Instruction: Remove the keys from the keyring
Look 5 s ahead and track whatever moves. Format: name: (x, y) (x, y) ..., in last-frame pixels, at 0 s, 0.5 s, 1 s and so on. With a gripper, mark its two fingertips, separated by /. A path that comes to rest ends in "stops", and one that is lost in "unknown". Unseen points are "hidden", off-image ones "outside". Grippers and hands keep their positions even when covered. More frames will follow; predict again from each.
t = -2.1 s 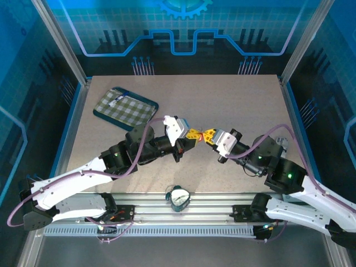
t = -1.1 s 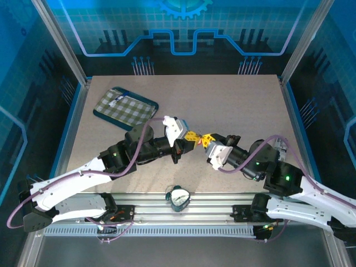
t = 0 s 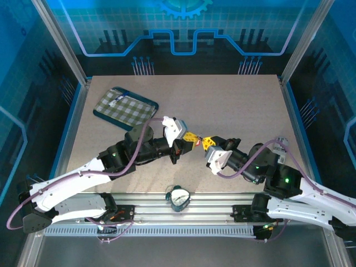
keyring with red tag: (198, 141) (198, 141) (198, 140) (199, 136) (200, 133) (203, 116) (204, 101) (202, 102) stops
small metal key: (203, 140) (202, 139) (202, 138) (203, 134) (204, 130) (208, 112) (210, 98) (208, 97) stops
robot's left gripper: (197, 138)/(197, 138) (197, 138)/(197, 139) (197, 137)/(198, 139) (194, 133)/(198, 140) (187, 129)/(195, 141) (174, 95)/(181, 103) (189, 95)/(193, 101) (191, 93)/(192, 98) (193, 93)/(193, 98) (196, 94)/(196, 98) (198, 94)/(198, 97)
robot's right gripper: (204, 139)/(204, 139) (202, 140)/(202, 140) (202, 137)/(202, 137) (201, 136)/(201, 136) (205, 130)/(205, 130) (210, 112)/(210, 112) (209, 100)/(209, 100) (207, 100)/(207, 100) (205, 99)/(205, 99) stops

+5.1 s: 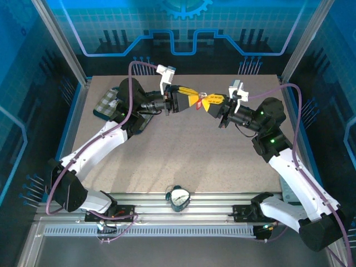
keyring with red tag: (200, 102) (200, 102) (200, 102) (200, 104) (198, 104) (195, 105) (193, 105) (192, 105) (191, 105) (190, 107) (197, 108)
small metal key: (205, 97) (206, 99) (207, 101) (208, 102) (206, 102) (202, 102) (200, 102) (199, 102) (198, 103) (196, 107) (203, 107)
robot's left gripper: (198, 95)/(198, 97) (198, 95)/(198, 95) (197, 94)/(197, 94) (196, 93)/(195, 97) (189, 92)/(190, 96) (188, 94)/(190, 98) (191, 97)/(192, 100) (192, 98)/(192, 98) (191, 95)/(191, 95) (191, 94)/(190, 95) (184, 94)/(186, 96)
robot's right gripper: (204, 99)/(204, 99) (204, 99)/(204, 99) (207, 104)/(207, 104) (207, 105)/(207, 105) (206, 103)/(206, 103) (202, 105)/(202, 105) (200, 105)/(200, 105) (199, 106)/(199, 106) (200, 107)/(200, 107) (198, 109)/(198, 109) (205, 110)/(205, 110)

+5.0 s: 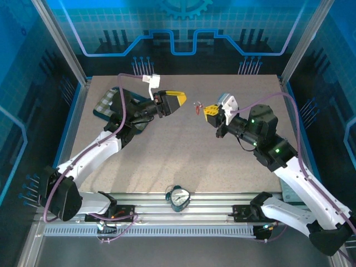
keyring with red tag: (197, 108) (193, 110) (192, 113) (193, 113) (193, 112) (193, 110) (193, 108) (183, 116) (172, 125) (166, 140) (166, 141)
small metal key: (203, 107) (201, 108) (200, 110) (200, 109) (199, 109) (198, 111) (191, 119) (200, 124) (210, 130) (213, 135) (215, 135)
robot's left gripper: (184, 94)/(185, 96) (184, 101)/(187, 104) (190, 104)/(192, 107) (192, 104)/(193, 106) (193, 105)/(193, 105) (193, 102)/(193, 102) (193, 100)/(193, 100) (184, 106)/(184, 106) (168, 121)/(168, 121) (161, 137)/(162, 136) (156, 127)/(164, 126)
robot's right gripper: (205, 110)/(205, 110) (202, 112)/(202, 112) (202, 113)/(202, 113) (201, 113)/(201, 113) (201, 112)/(201, 112) (202, 112)/(202, 112) (193, 120)/(193, 120) (207, 124)/(207, 124) (212, 133)/(212, 133) (214, 137)/(214, 137) (216, 136)/(216, 136)

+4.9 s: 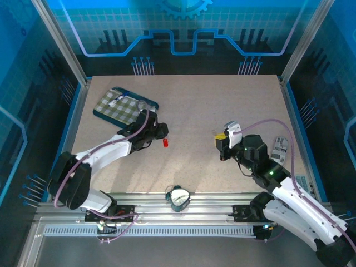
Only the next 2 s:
robot's left gripper: (157, 130)/(165, 128) (153, 130)/(162, 129) (152, 131)/(160, 130) (138, 131)/(157, 128) (111, 127)/(133, 126)
robot's right gripper: (216, 136)/(216, 136) (216, 135)/(216, 135) (214, 136)/(214, 136) (221, 125)/(238, 129) (233, 120)/(254, 121)

